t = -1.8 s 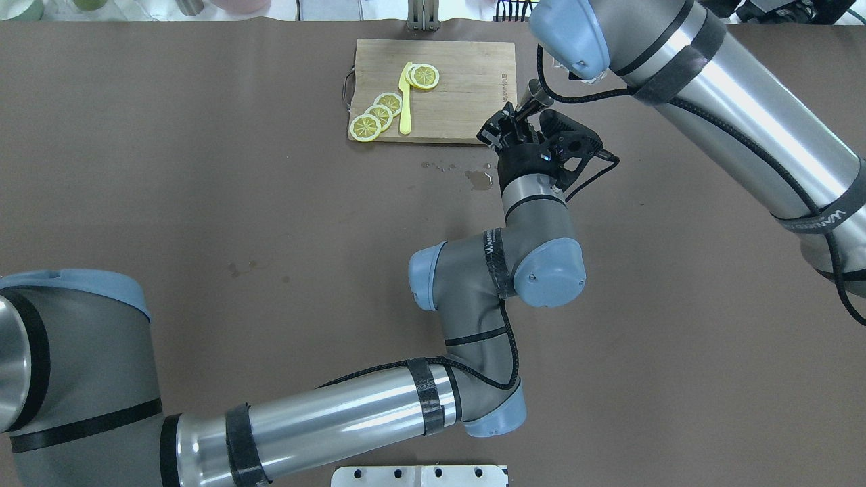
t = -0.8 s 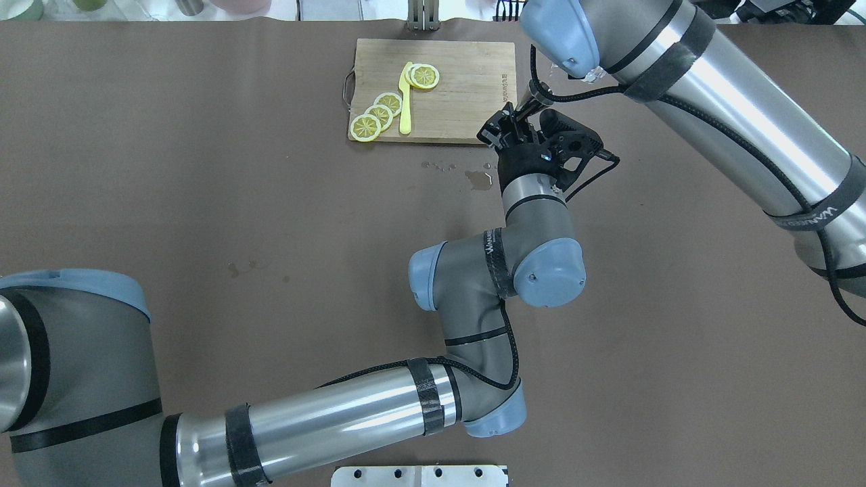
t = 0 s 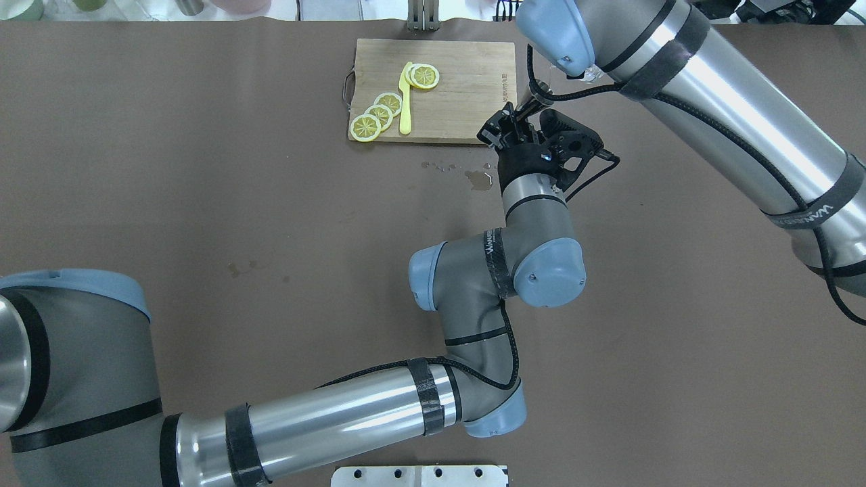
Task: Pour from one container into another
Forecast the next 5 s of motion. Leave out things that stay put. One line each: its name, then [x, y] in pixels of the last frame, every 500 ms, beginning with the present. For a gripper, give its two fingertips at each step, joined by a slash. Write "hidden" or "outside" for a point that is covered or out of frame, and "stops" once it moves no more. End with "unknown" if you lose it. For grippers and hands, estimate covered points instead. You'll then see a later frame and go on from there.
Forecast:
steel jigger: [533, 108] [533, 108] [534, 108] [535, 107] [530, 107] [520, 108] [510, 109] [478, 116] [429, 126] [381, 134] [336, 143]
small clear glass: [578, 66] [588, 63] [607, 61] [638, 63] [663, 82] [685, 111] [706, 140] [726, 163] [740, 178] [751, 188] [759, 189]
robot's left gripper: [507, 107]/[518, 112] [508, 106]/[518, 112] [508, 106]/[518, 111] [510, 105]/[521, 110] [513, 102]/[524, 108] [514, 99]/[525, 104] [500, 103]/[512, 107] [465, 113]/[477, 117] [418, 121]/[430, 125] [377, 128]/[390, 131] [335, 138]/[347, 141]
robot's right gripper: [574, 81]/[572, 56] [587, 77]/[585, 53] [597, 77]/[595, 53] [623, 78]/[620, 54] [667, 107]/[662, 84] [693, 136]/[685, 113] [706, 163]/[696, 142] [720, 172]/[709, 151] [736, 195]/[725, 173] [749, 204]/[737, 182] [756, 205]/[746, 183]

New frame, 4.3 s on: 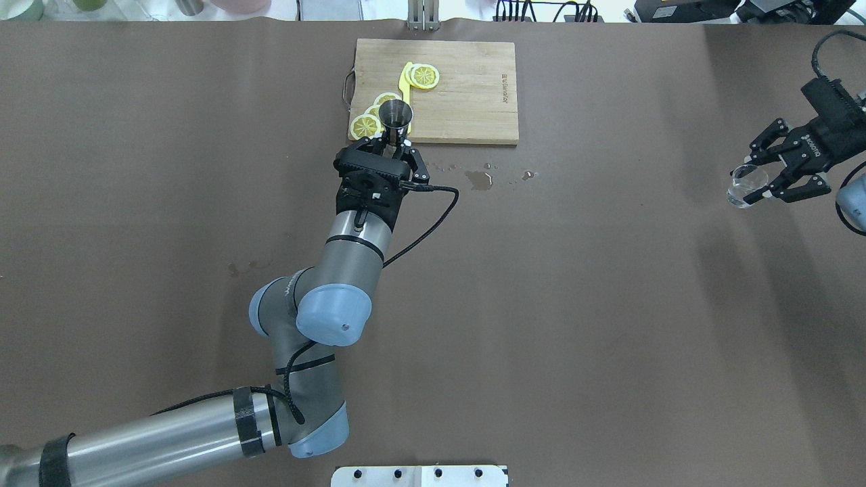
steel jigger: [396, 131] [349, 140] [308, 150] [270, 160] [257, 163] [257, 164] [264, 168] [265, 191] [266, 214] stops
small clear glass: [747, 187] [759, 191] [755, 177] [722, 162] [687, 173] [666, 200] [658, 214] [663, 223] [668, 233] stops
robot's left gripper: [389, 126]/[402, 129] [349, 134]/[361, 137] [307, 144]/[319, 148] [273, 154]/[284, 158] [259, 156]/[271, 160] [262, 156]/[273, 160] [267, 157]/[278, 160] [268, 178]/[280, 181] [271, 201]/[284, 203] stops
robot's right gripper: [744, 201]/[732, 180] [756, 207]/[744, 184] [751, 194]/[744, 170] [713, 173]/[713, 149] [675, 183]/[678, 160] [653, 211]/[659, 188] [647, 222]/[655, 201] [656, 233]/[664, 212] [661, 237]/[669, 216] [660, 239]/[668, 219] [663, 250]/[675, 215]

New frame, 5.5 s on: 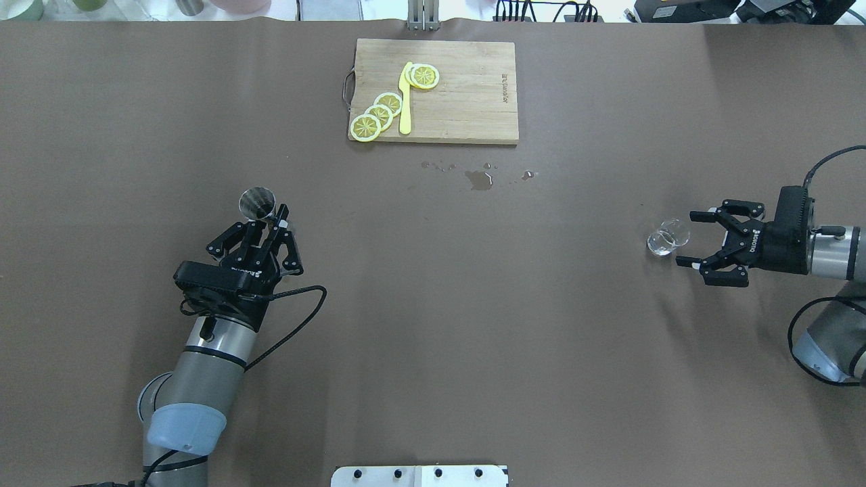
steel jigger: [268, 218] [270, 220] [273, 223] [275, 224] [276, 226] [282, 227] [289, 226] [297, 226] [303, 227] [304, 229] [296, 224]
robot's left gripper: [271, 203]/[284, 206] [272, 206]/[285, 208] [275, 208]/[287, 210] [276, 209]/[288, 211] [277, 210]/[289, 213] [281, 212]/[294, 215] [289, 213]/[302, 216] [296, 214]/[308, 217] stops
robot's right gripper: [676, 258]/[689, 217] [719, 253]/[732, 212] [761, 234]/[785, 199] [819, 210]/[853, 190] [855, 203]/outside outside outside outside outside outside outside

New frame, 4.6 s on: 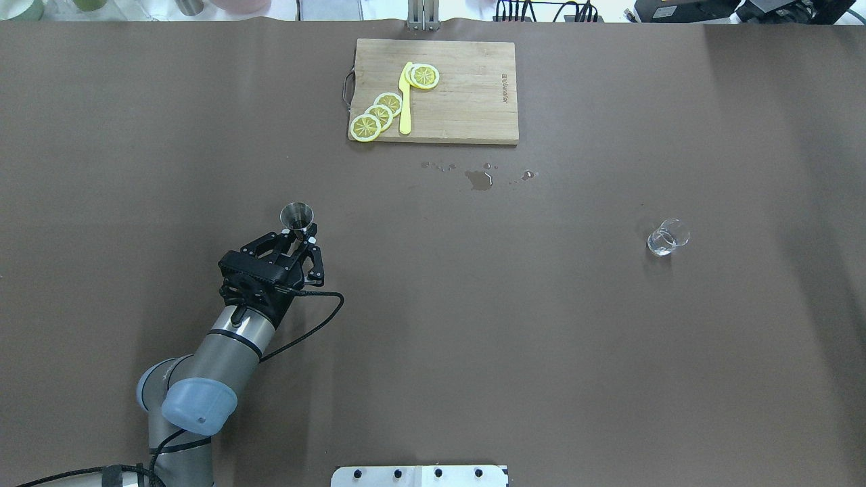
steel jigger: [304, 230] [294, 223] [262, 214] [222, 211] [194, 206] [177, 207] [171, 214] [171, 215] [171, 218] [172, 223] [172, 226]
robot's left gripper: [303, 221]/[314, 225] [295, 215]/[306, 219] [263, 207]/[274, 210] [222, 207]/[233, 210] [197, 200]/[208, 203] [179, 203]/[190, 206] [175, 206]/[186, 209] [175, 207]/[185, 210] [177, 207]/[187, 210] [176, 206]/[192, 210] [161, 205]/[201, 216]

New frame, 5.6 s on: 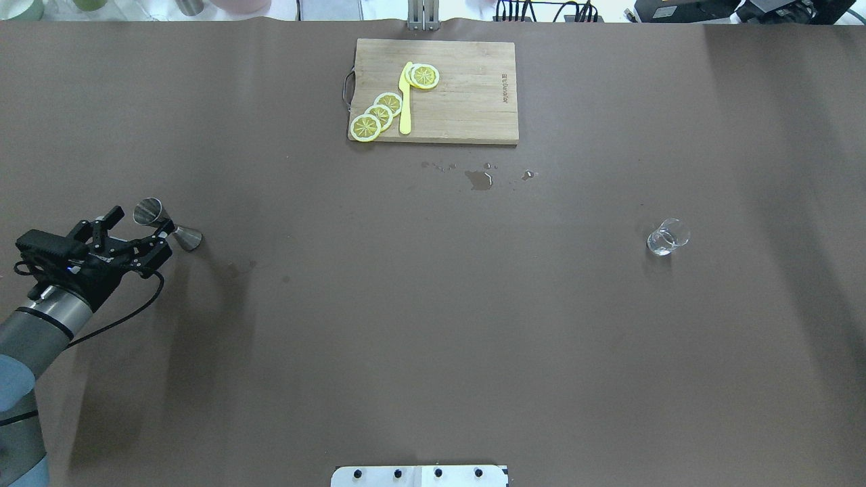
robot's left gripper: [123, 210]/[170, 222] [117, 231]/[165, 244] [136, 253]/[184, 267] [143, 251]/[191, 266] [160, 237]/[213, 254] [206, 208]/[267, 228] [252, 196]/[316, 216] [273, 197]/[337, 220] [300, 190]/[364, 212] [282, 148]/[346, 168] [209, 82]/[273, 100]

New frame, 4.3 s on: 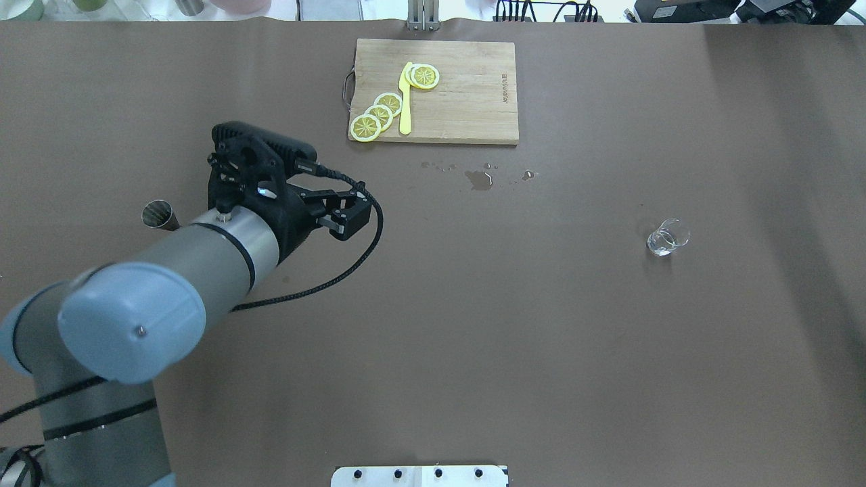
robot's left gripper: [295, 164]/[358, 185] [240, 107]/[305, 125] [111, 35]/[175, 58] outside/[12, 52] outside outside outside outside outside stops

